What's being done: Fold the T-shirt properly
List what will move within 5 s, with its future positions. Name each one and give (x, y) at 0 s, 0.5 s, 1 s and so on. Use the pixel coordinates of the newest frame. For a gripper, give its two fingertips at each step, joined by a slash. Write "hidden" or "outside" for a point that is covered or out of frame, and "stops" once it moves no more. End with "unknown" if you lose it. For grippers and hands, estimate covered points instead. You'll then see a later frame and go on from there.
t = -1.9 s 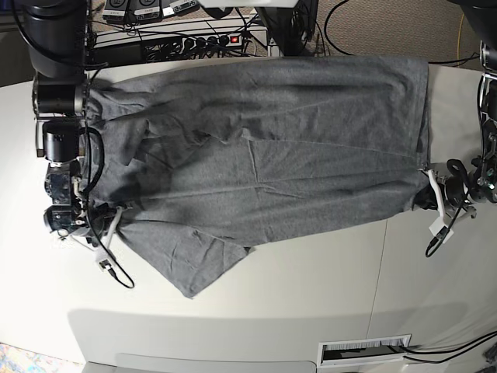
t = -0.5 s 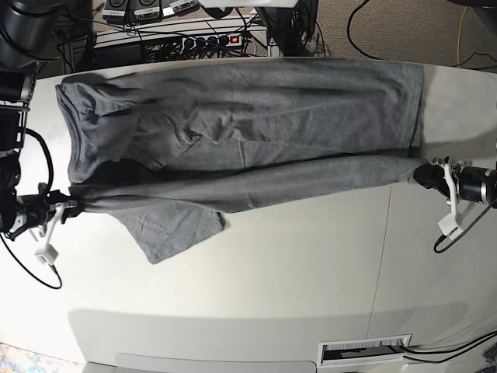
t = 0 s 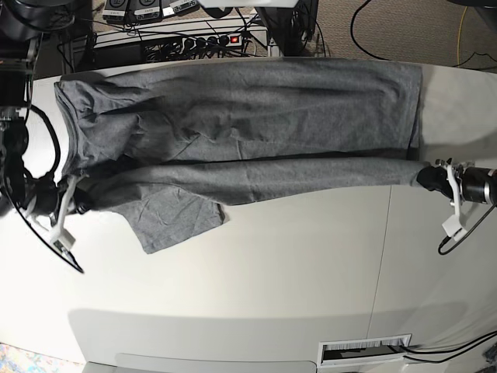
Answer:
gray T-shirt: (231, 138) (231, 128) (232, 119) (225, 115) (220, 107) (220, 108) (220, 108) (221, 108) (230, 109) (231, 112) (226, 123)
robot's left gripper: (420, 183)/(419, 182) (416, 150)/(415, 149) (430, 144)/(429, 143) (416, 140)/(415, 139) (423, 116)/(422, 115) (390, 87)/(389, 85) (394, 99)/(391, 95) (397, 110)/(393, 104) (400, 135)/(395, 126) (401, 136)/(395, 127) (398, 148)/(392, 139)
robot's right gripper: (88, 198)/(87, 199) (78, 167)/(76, 168) (71, 165)/(70, 165) (64, 156)/(63, 157) (58, 154)/(57, 155) (57, 151)/(55, 152) (51, 133)/(49, 134) (45, 132)/(32, 141) (73, 133)/(71, 134) (95, 119)/(94, 119) (93, 139)/(93, 139)

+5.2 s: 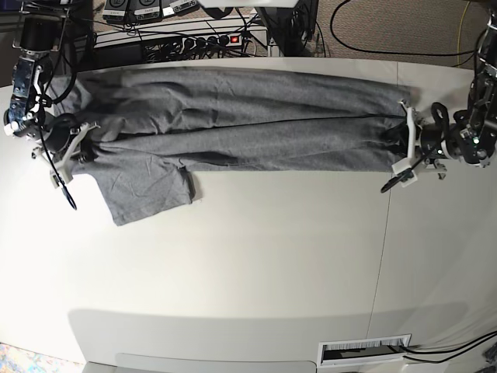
gray T-shirt: (224, 127) (226, 142) (231, 147) (232, 147) (233, 146) (233, 146) (233, 146) (233, 146) (234, 144) stops
robot's left gripper: (388, 150)/(382, 140) (401, 173)/(394, 164) (398, 200)/(389, 188) (350, 164)/(349, 163) (351, 154)/(350, 153) (347, 150)/(346, 149) (347, 150)/(346, 149) (346, 150)/(346, 149) (348, 151)/(347, 150) (348, 152)/(347, 152) (346, 156)/(345, 155)
robot's right gripper: (90, 148)/(89, 148) (94, 169)/(94, 169) (94, 172)/(93, 172) (96, 166)/(87, 169) (97, 212)/(87, 215) (124, 214)/(111, 217) (128, 210)/(118, 211) (134, 203)/(133, 203) (144, 196)/(143, 196) (135, 184)/(134, 184) (121, 141)/(120, 142)

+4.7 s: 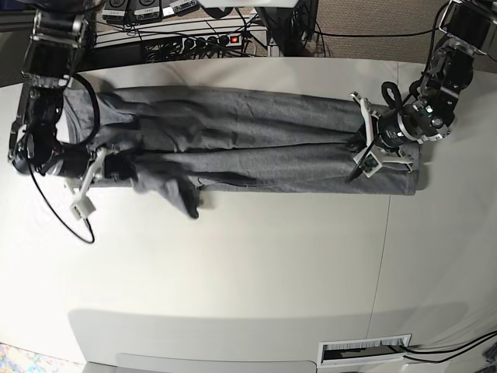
gray T-shirt: (236, 141) (235, 142) (234, 142) (233, 143) (233, 143) (233, 143) (232, 146) (205, 152) stops
robot's left gripper: (350, 153)/(349, 152) (346, 156)/(345, 155) (346, 156)/(345, 155) (346, 156)/(345, 155) (346, 156)/(345, 155) (346, 156)/(345, 155) (346, 156)/(345, 155) (374, 187)/(361, 176) (384, 186)/(370, 179) (384, 190)/(374, 189) (383, 182)/(373, 182)
robot's right gripper: (130, 166)/(129, 166) (108, 136)/(107, 136) (77, 134)/(76, 135) (75, 159)/(74, 159) (89, 142)/(78, 148) (119, 152)/(119, 153) (148, 153)/(148, 153) (105, 155)/(104, 155) stops

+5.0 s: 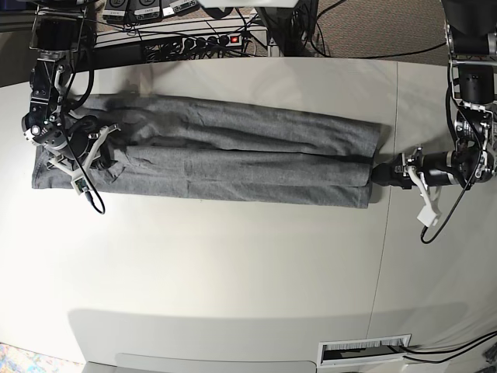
gray T-shirt: (205, 152) (205, 152) (205, 152) (204, 151) (203, 150) (202, 150) (207, 149) (216, 148) (222, 147) (196, 147) (184, 147)
robot's left gripper: (383, 182)/(373, 182) (383, 191)/(375, 190) (372, 179)/(365, 178) (368, 179)/(358, 177) (348, 175)/(339, 173) (341, 171)/(340, 170) (370, 171)/(368, 170) (372, 166)/(371, 166) (379, 176)/(377, 175) (307, 169)/(306, 167) (258, 177)/(257, 175)
robot's right gripper: (105, 154)/(105, 154) (105, 154)/(105, 154) (105, 154)/(105, 154) (106, 154)/(105, 154) (106, 154)/(105, 154) (106, 154)/(105, 154) (117, 153)/(117, 153) (138, 159)/(138, 159) stops

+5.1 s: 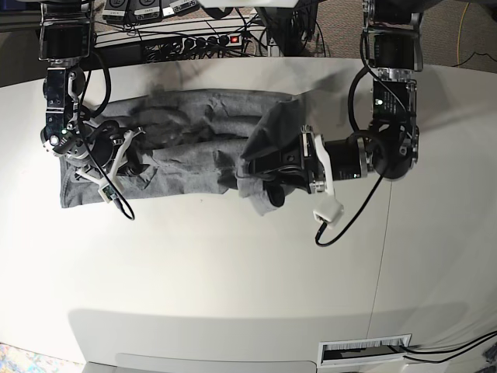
gray T-shirt: (182, 148) (185, 147) (186, 146) (186, 145) (189, 144) (196, 144) (204, 147) (213, 149) stops
robot's left gripper: (254, 177)/(253, 174) (257, 172)/(255, 170) (230, 159)/(225, 152) (245, 161)/(237, 151) (262, 157)/(262, 157) (298, 168)/(297, 168) (310, 171)/(310, 170) stops
robot's right gripper: (136, 158)/(136, 158) (137, 158)/(136, 158) (136, 158)/(136, 158) (136, 158)/(136, 159) (135, 158)/(135, 158) (120, 162)/(115, 165) (100, 145)/(88, 149) (100, 124)/(86, 127) (90, 128)/(71, 129) (100, 143)/(84, 140) (123, 145)/(107, 144)

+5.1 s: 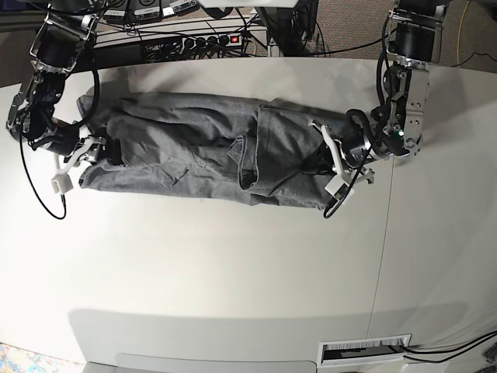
gray T-shirt: (216, 150) (217, 148) (207, 158) (210, 158) (222, 159) (240, 161) (252, 160) (262, 160) (269, 163) (277, 163) (280, 162)
robot's left gripper: (309, 168)/(309, 168) (307, 167)/(307, 167) (294, 163)/(294, 163) (270, 160)/(270, 159) (270, 162)/(270, 161) (270, 162)/(269, 161) (282, 169)/(282, 168) (293, 177)/(292, 176) (342, 147)/(341, 146) (337, 139)/(336, 139) (335, 139)/(334, 138)
robot's right gripper: (128, 144)/(111, 145) (128, 141)/(125, 141) (104, 174)/(101, 175) (119, 182)/(117, 183) (159, 182)/(157, 183) (209, 194)/(207, 195) (253, 177)/(251, 179) (248, 176)/(246, 178) (265, 199)/(263, 201) (287, 189)/(285, 191) (300, 181)/(298, 183)

